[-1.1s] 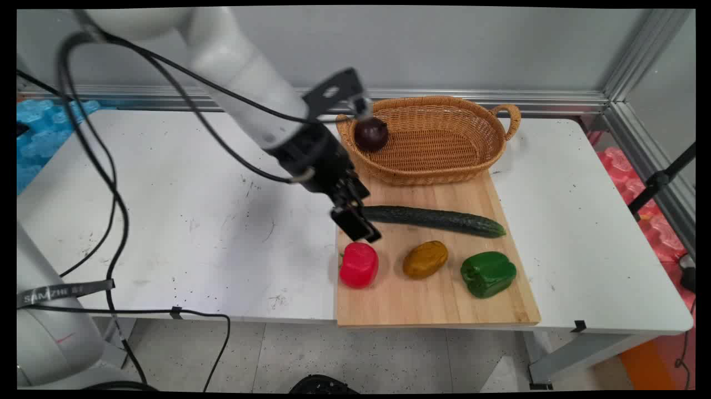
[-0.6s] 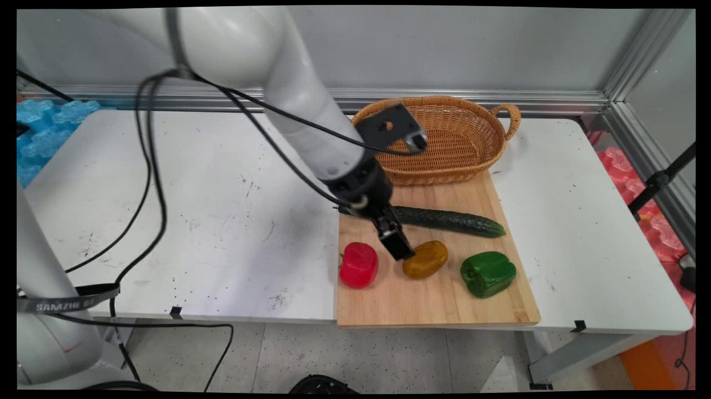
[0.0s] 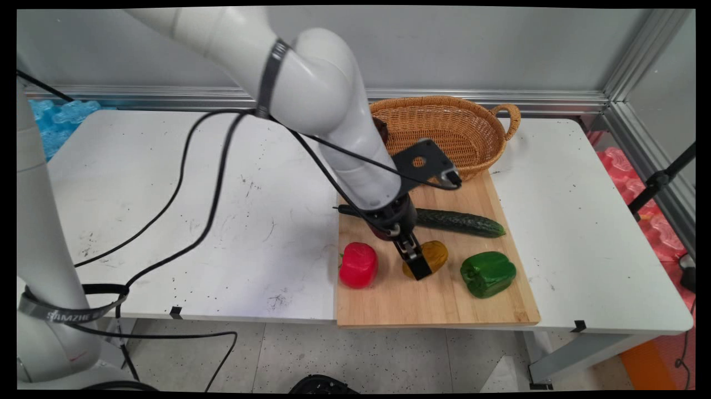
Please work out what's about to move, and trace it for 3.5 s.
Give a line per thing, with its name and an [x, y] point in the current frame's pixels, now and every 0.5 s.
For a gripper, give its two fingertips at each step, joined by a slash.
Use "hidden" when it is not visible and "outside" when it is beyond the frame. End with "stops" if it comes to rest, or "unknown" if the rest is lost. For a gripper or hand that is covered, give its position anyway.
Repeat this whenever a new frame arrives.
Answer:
yellow-brown potato: [425, 259] [425, 259] [422, 250] [407, 214] [395, 156] [393, 130] [402, 137] [406, 154]
black robot gripper: [423, 276]/[410, 237] [430, 281]/[418, 243] [421, 267]/[414, 238] [402, 229]/[397, 201] [391, 171]/[387, 146] [394, 143]/[388, 120] [403, 149]/[397, 126] [408, 164]/[401, 137]

